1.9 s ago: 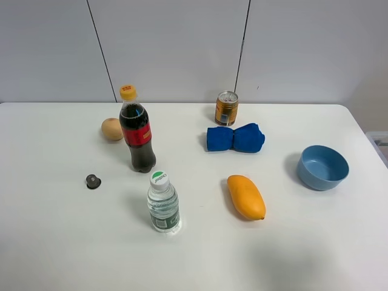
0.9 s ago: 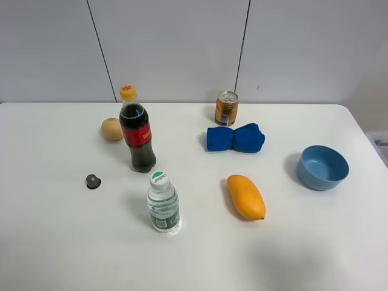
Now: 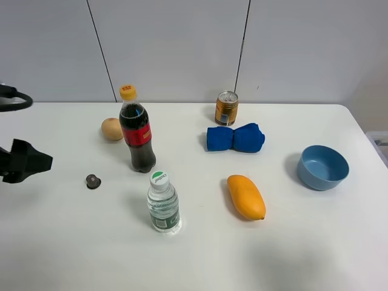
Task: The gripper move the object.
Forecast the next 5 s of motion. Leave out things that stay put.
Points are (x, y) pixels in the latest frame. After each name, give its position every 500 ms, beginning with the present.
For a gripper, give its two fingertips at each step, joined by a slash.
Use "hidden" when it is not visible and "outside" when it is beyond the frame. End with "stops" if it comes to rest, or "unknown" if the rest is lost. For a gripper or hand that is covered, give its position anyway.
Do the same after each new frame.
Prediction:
black robot gripper: (52, 162)/(25, 176) (80, 161)/(60, 170) (99, 174)/(85, 181) (105, 180)/(93, 188) (107, 180)/(96, 186) (109, 179)/(93, 182) (108, 173)/(78, 175) (107, 176)/(71, 179) (102, 181)/(75, 184) (95, 185)/(84, 188) (82, 169)/(74, 171)

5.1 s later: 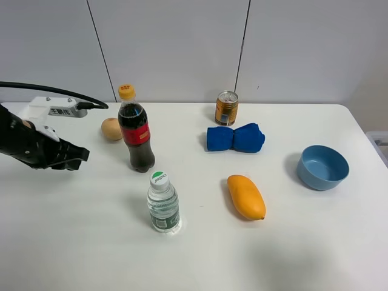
black robot gripper: (79, 165)/(72, 167) (110, 132)/(103, 135) (190, 115)/(184, 115) (196, 141)/(190, 142) (202, 167)/(196, 169) (203, 171)/(196, 171) (209, 179)/(190, 164) (212, 149)/(194, 137) (181, 96)/(165, 90) (90, 47)/(74, 43) (28, 47)/(11, 42)

